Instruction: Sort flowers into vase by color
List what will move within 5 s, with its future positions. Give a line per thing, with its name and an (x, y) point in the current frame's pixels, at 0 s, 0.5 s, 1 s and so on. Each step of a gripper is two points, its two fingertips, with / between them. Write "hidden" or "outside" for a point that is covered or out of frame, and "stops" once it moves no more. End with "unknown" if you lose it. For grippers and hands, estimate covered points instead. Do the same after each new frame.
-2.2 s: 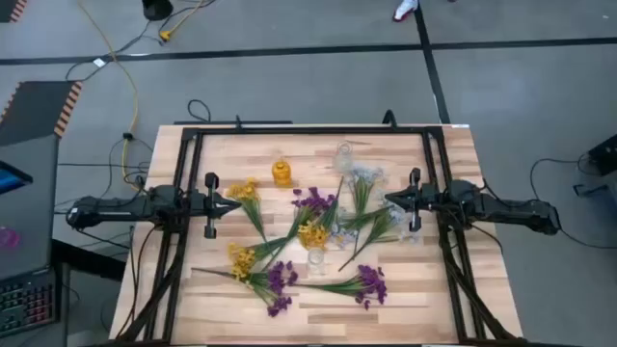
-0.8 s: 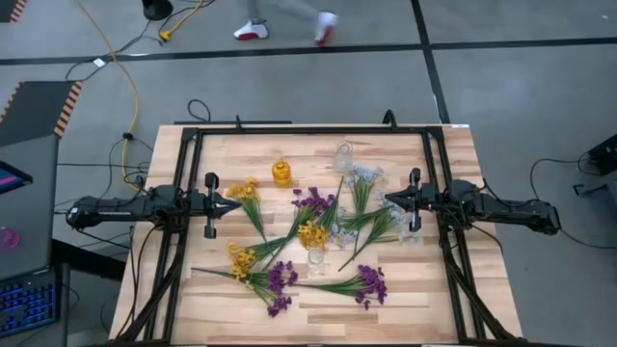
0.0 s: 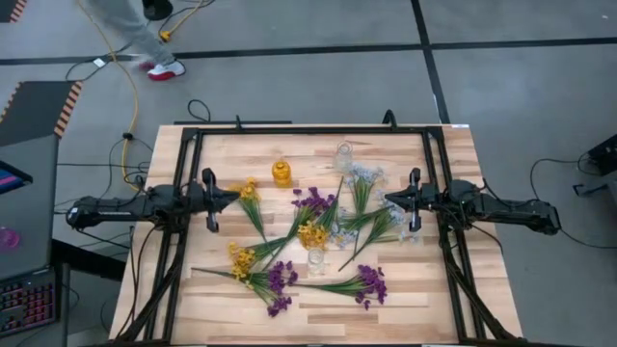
yellow flower bunch: (249, 200) (249, 200) (249, 200) (249, 200) (249, 200) (249, 200) (249, 200) (251, 199) (257, 194) (263, 185) (268, 157)
robot's left gripper: (241, 195)/(241, 195) (240, 186)/(241, 197) (238, 181)/(238, 193) (239, 181)/(246, 189) (234, 210)/(248, 213) (243, 217)/(259, 219) (250, 220)/(266, 221) (255, 218)/(264, 218) (259, 217)/(260, 217) (261, 208)/(261, 208) (250, 162)/(251, 162)

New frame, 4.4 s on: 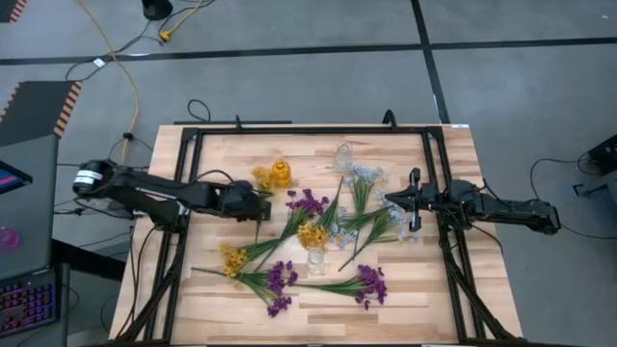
yellow flower bunch: (262, 191) (267, 162) (273, 134) (279, 123) (286, 123) (292, 123) (292, 127) (288, 132) (289, 135) (287, 136) (285, 138)
robot's left gripper: (261, 211)/(262, 211) (253, 174)/(253, 174) (264, 145)/(264, 146) (282, 137)/(282, 138) (287, 137)/(287, 138) (289, 137)/(290, 138) (280, 141)/(280, 141) (282, 147)/(282, 147) (281, 148)/(282, 149) (280, 147)/(283, 152) (273, 141)/(282, 152)

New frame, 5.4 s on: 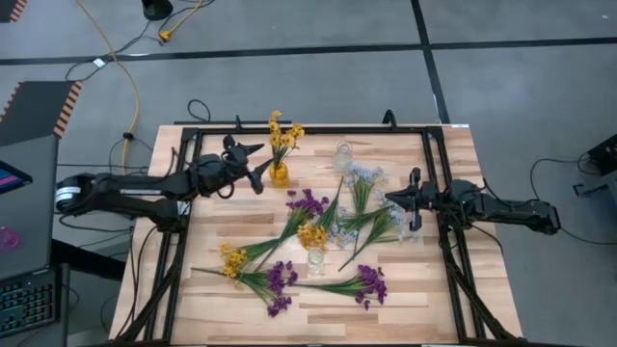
pale blue flower bunch: (362, 187) (362, 187) (362, 187) (362, 187) (362, 187) (362, 187) (362, 187) (362, 188) (361, 189) (357, 188) (350, 186)
robot's left gripper: (264, 146)/(273, 158) (255, 167)/(260, 181) (256, 177)/(261, 190) stops
robot's right gripper: (385, 195)/(385, 194) (387, 191)/(387, 183) (391, 191)/(389, 181) (375, 197)/(379, 191) (361, 202)/(370, 198) (353, 205)/(364, 201) (358, 205)/(369, 202) (355, 210)/(366, 207) (352, 210)/(362, 207) (353, 208)/(356, 207) (354, 211)/(356, 210)

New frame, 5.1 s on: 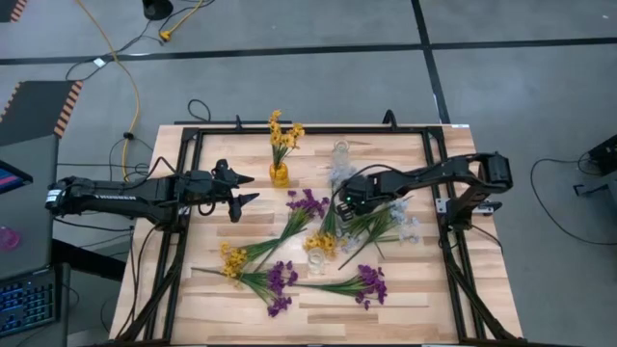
pale blue flower bunch: (348, 185) (344, 173) (348, 137) (340, 119) (330, 104) (321, 91) (318, 97) (327, 102) (338, 107) (341, 110) (341, 113)
robot's right gripper: (355, 210)/(356, 209) (354, 198)/(355, 197) (353, 163)/(353, 162) (340, 118)/(341, 117) (331, 106)/(332, 105) (327, 110)/(328, 109) (327, 116)/(328, 115) (333, 119)/(334, 117) (341, 127)/(342, 126) (340, 128)/(342, 126) (340, 132)/(348, 124)

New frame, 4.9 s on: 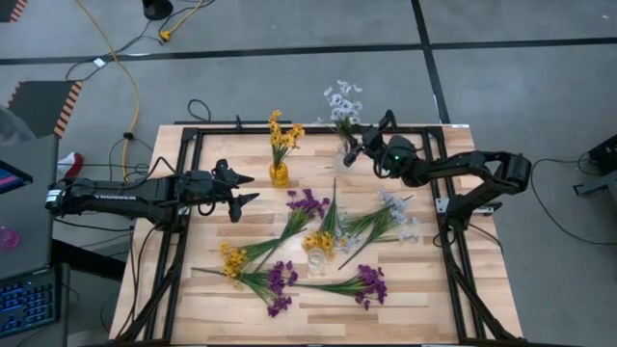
purple flower bunch: (300, 214) (300, 214) (300, 214) (300, 214) (300, 214) (300, 214) (300, 214) (300, 214) (303, 215) (308, 209) (312, 196)
robot's left gripper: (254, 180)/(259, 194) (254, 180)/(259, 194) (256, 185)/(259, 198) (264, 206)/(267, 218) (275, 221)/(279, 233) (287, 220)/(293, 233) (286, 219)/(293, 230) (288, 225)/(291, 229) (290, 227)/(290, 227) (292, 223)/(292, 223) (294, 209)/(294, 209)
robot's right gripper: (341, 129)/(348, 122) (344, 134)/(354, 125) (358, 149)/(368, 139) (356, 174)/(363, 162) (349, 197)/(354, 184) (345, 214)/(349, 201) (345, 224)/(349, 210) stops

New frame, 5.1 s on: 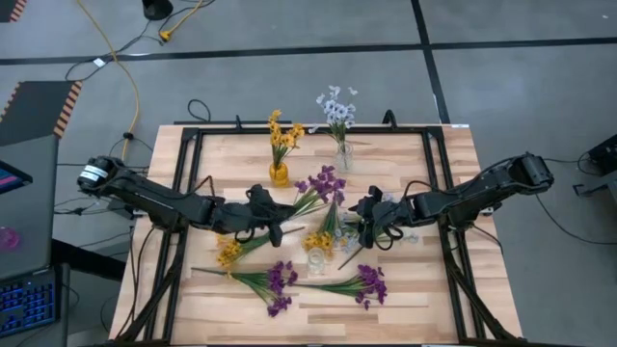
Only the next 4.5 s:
purple flower bunch: (313, 194) (321, 206) (332, 217) (348, 226) (355, 236) (360, 242) (355, 243) (350, 245) (338, 241) (334, 239)
robot's left gripper: (296, 208)/(296, 208) (309, 223)/(309, 223) (318, 235)/(318, 235) (328, 241)/(328, 241) (334, 246)/(334, 246) (336, 250)/(336, 250) (335, 240)/(336, 247) (334, 233)/(335, 249) (318, 223)/(321, 240) (280, 209)/(282, 225)

